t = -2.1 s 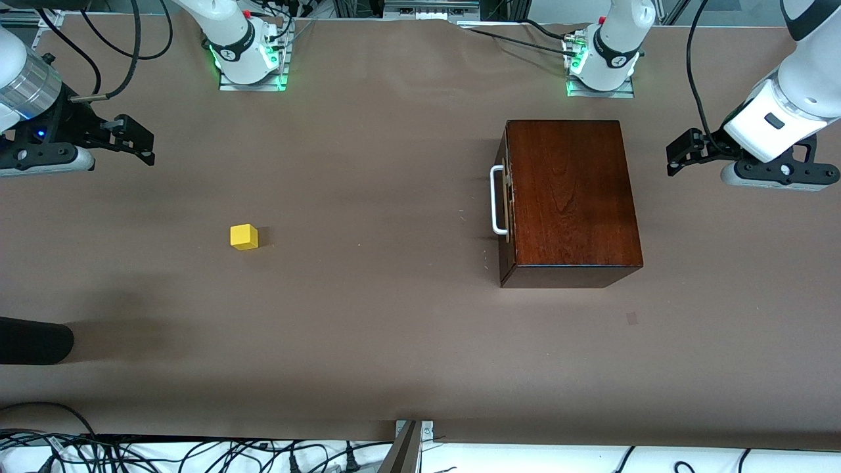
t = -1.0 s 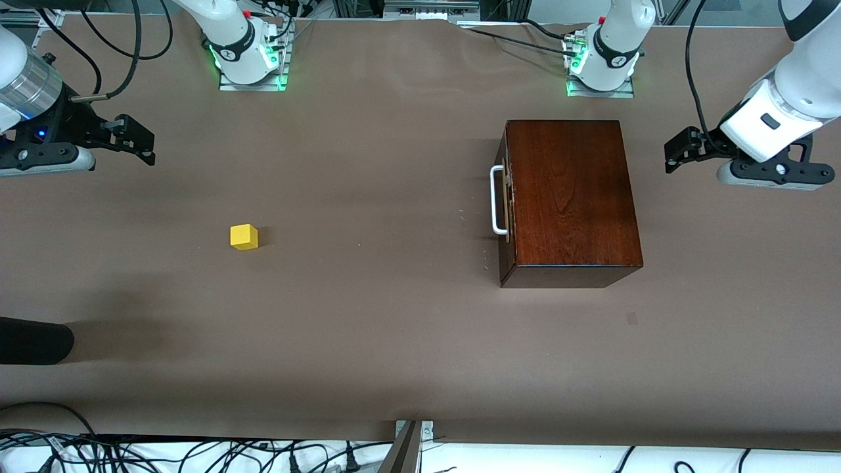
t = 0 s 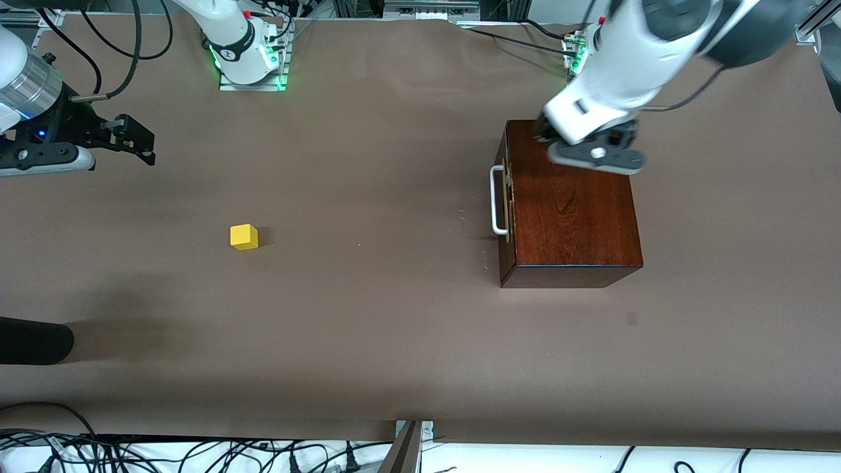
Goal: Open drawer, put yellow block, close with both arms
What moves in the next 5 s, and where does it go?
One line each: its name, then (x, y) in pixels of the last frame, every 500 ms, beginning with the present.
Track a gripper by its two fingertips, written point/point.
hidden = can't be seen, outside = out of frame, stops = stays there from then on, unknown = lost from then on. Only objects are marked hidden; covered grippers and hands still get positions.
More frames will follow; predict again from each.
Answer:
wooden drawer with white handle: (559, 201) (559, 201) (559, 201) (559, 201) (559, 201) (559, 201) (559, 201) (559, 201) (547, 201) (532, 201) (520, 201)
robot's left gripper: (544, 144)/(593, 152) (471, 174)/(515, 175) (471, 201)/(510, 202) (470, 205)/(507, 205) (467, 203)/(504, 203) (468, 203)/(505, 203) (467, 204)/(503, 203) (466, 204)/(500, 202) (453, 208)/(488, 206) (426, 205)/(461, 204) (417, 205)/(453, 203)
robot's right gripper: (96, 165)/(150, 161) (95, 165)/(150, 161) (95, 165)/(150, 161) (96, 165)/(150, 161) (97, 162)/(152, 158) (97, 165)/(151, 161) (98, 166)/(152, 162) (108, 173)/(161, 169) (109, 174)/(162, 170) (112, 167)/(164, 163) (114, 167)/(165, 163)

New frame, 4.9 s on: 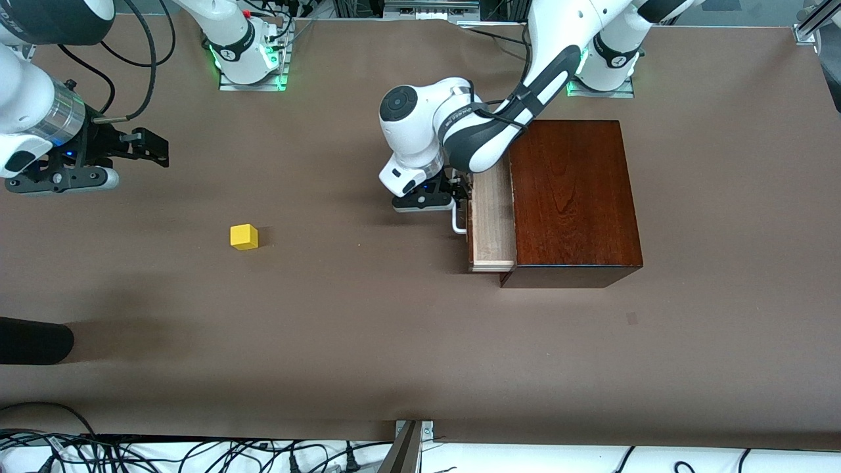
yellow block: (244, 236) (244, 236) (244, 236) (244, 236) (244, 237) (243, 237) (241, 238) (248, 236) (261, 234) (294, 223) (363, 195)
robot's left gripper: (420, 205)/(456, 203) (422, 192)/(459, 190) (489, 182)/(536, 181) (607, 176)/(660, 178) (693, 173)/(747, 180) (689, 172)/(741, 177) (690, 173)/(742, 178) (689, 174)/(742, 179) (689, 175)/(742, 180) (684, 174)/(738, 181) (681, 170)/(735, 177)
robot's right gripper: (113, 167)/(164, 162) (127, 182)/(177, 177) (166, 207)/(210, 202) (192, 220)/(231, 216) (210, 236)/(246, 232) (218, 236)/(252, 232) (228, 234)/(250, 232) (230, 237)/(250, 235) (235, 238)/(257, 233) (276, 217)/(299, 207) (374, 177)/(394, 160)

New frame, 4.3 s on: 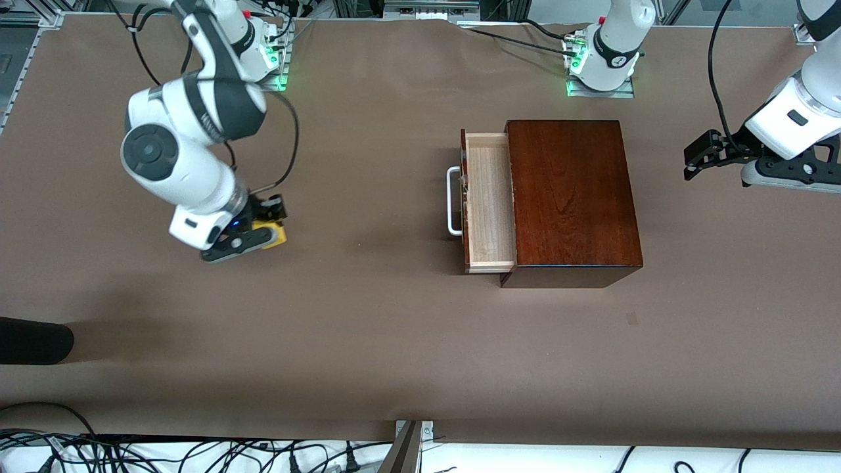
yellow block: (269, 233) (339, 205) (408, 177) (477, 149) (484, 161) (484, 173) (482, 182) stops
robot's left gripper: (687, 175)/(741, 181) (682, 173)/(736, 180) (681, 169)/(734, 176) (680, 169)/(733, 176) (680, 169)/(733, 176) (680, 169)/(733, 176) (680, 168)/(733, 176) (679, 162)/(732, 169) (676, 155)/(728, 169) (676, 144)/(722, 174) (632, 129)/(657, 171)
robot's right gripper: (255, 230)/(278, 222) (341, 191)/(362, 177) (428, 161)/(441, 141) (470, 160)/(473, 141) (478, 172)/(479, 153) (478, 185)/(476, 166) (477, 194)/(475, 175) (477, 196)/(474, 177) (476, 204)/(472, 172) (488, 193)/(489, 159) (379, 227)/(407, 185)

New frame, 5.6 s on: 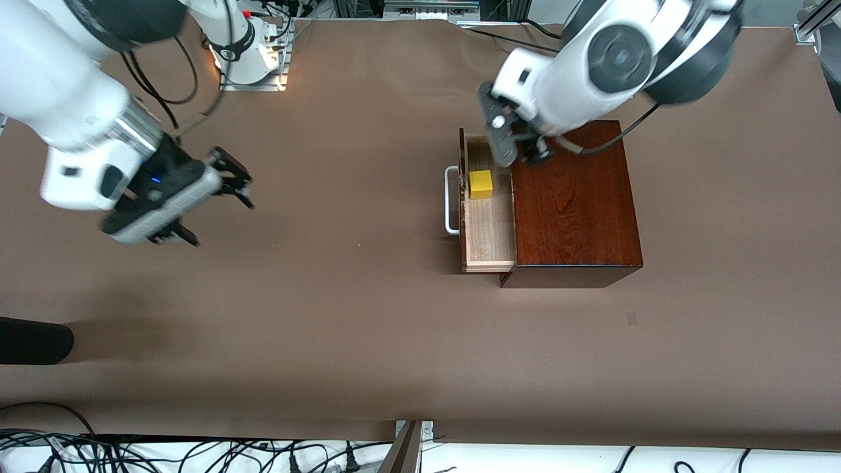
yellow block: (481, 184) (481, 184) (481, 184) (481, 184) (503, 184) hidden hidden hidden hidden hidden hidden
wooden drawer with white handle: (513, 201) (513, 201) (513, 201) (513, 201) (538, 201) (554, 201) stops
robot's left gripper: (505, 110)/(518, 155) (429, 160)/(430, 199) (432, 161)/(426, 197) (446, 180)/(442, 215) (471, 180)/(469, 215) (493, 182)/(493, 218) (503, 182)/(503, 219) (505, 182)/(505, 219) (509, 184)/(515, 221) (573, 176)/(599, 217) (638, 174)/(692, 196)
robot's right gripper: (196, 239)/(247, 206) (141, 194)/(191, 178) (107, 194)/(157, 185) (105, 186)/(156, 177) (102, 186)/(152, 177) (99, 186)/(150, 178) (102, 179)/(152, 172) stops

